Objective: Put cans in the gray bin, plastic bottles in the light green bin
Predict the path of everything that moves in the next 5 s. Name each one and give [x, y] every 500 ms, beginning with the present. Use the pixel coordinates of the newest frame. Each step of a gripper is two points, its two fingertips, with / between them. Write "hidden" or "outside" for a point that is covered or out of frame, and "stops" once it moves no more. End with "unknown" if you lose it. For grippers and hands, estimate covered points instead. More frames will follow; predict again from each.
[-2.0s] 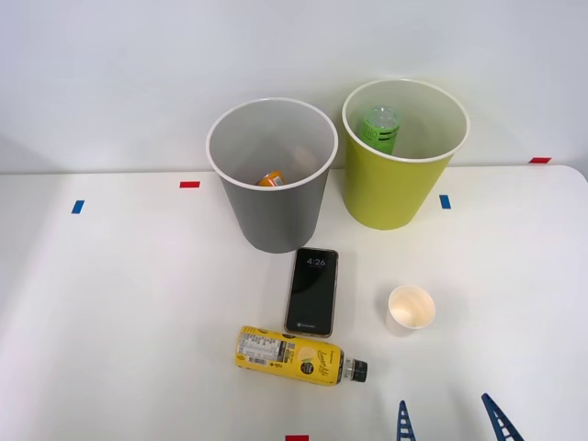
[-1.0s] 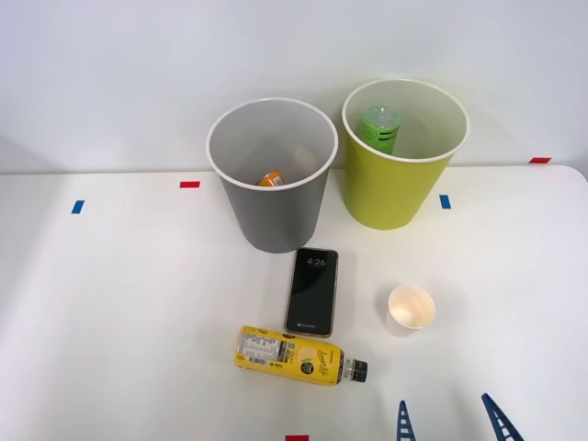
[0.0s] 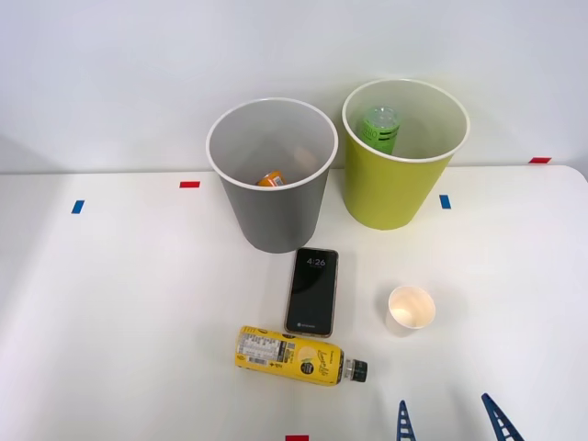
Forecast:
robot's right gripper: [406, 405]/[482, 399] [406, 405]/[482, 399] [406, 407]/[480, 397] [390, 393]/[456, 360] [365, 396]/[418, 346] [323, 392]/[361, 326] [326, 393]/[343, 315] [311, 385]/[319, 308] [301, 396]/[305, 316] [284, 385]/[287, 312] [273, 388]/[275, 317]

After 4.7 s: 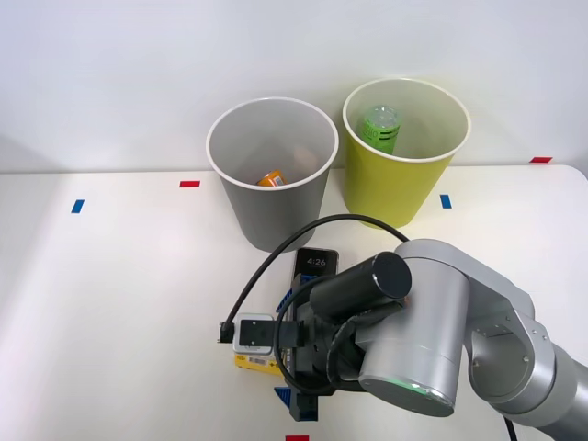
yellow plastic bottle: [296, 356] [296, 356] [296, 356] [296, 356] [295, 349] [290, 338] [282, 324] [264, 271] [275, 179] [337, 93] [388, 53]
black smartphone: [311, 292] [311, 292] [311, 292] [311, 292] [313, 285] [314, 280] hidden [314, 279] stops
robot's right gripper: [278, 386]/[281, 314] [269, 387]/[271, 318] [261, 380]/[265, 314] [264, 376]/[267, 314] [260, 356]/[262, 326] [246, 337]/[247, 325] [245, 327]/[249, 314] [211, 259]/[219, 247] [239, 148]/[250, 141] [319, 37]/[332, 34] outside

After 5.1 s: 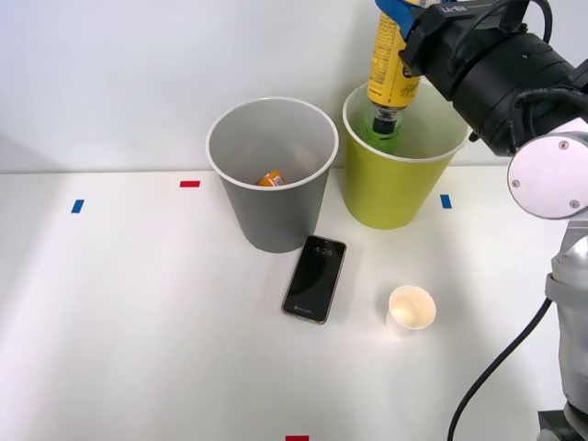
yellow plastic bottle: [398, 47] [436, 31] [431, 37] [424, 45] [421, 97] [418, 153] [418, 157] stops
green plastic bottle: [378, 150] [378, 150] [378, 150] [378, 150] [385, 160] [393, 172] stops
robot's right gripper: outside outside outside outside outside [389, 43]/[458, 31] [420, 114]/[493, 106] [443, 190]/[516, 188] [453, 231]/[534, 227] [450, 279]/[527, 278] [429, 361]/[509, 344]

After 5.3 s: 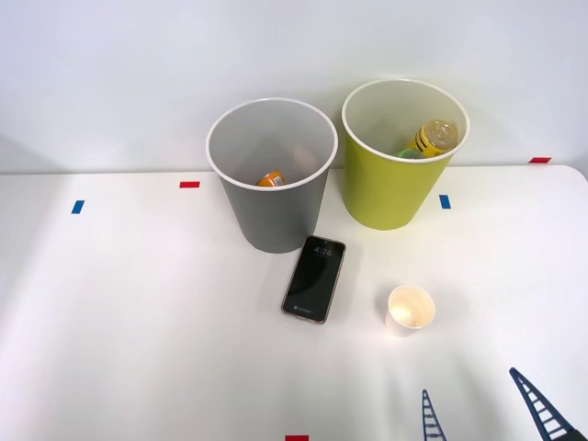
robot's right gripper: [430, 397]/[511, 378] [435, 415]/[518, 408] [433, 418]/[515, 412] stops

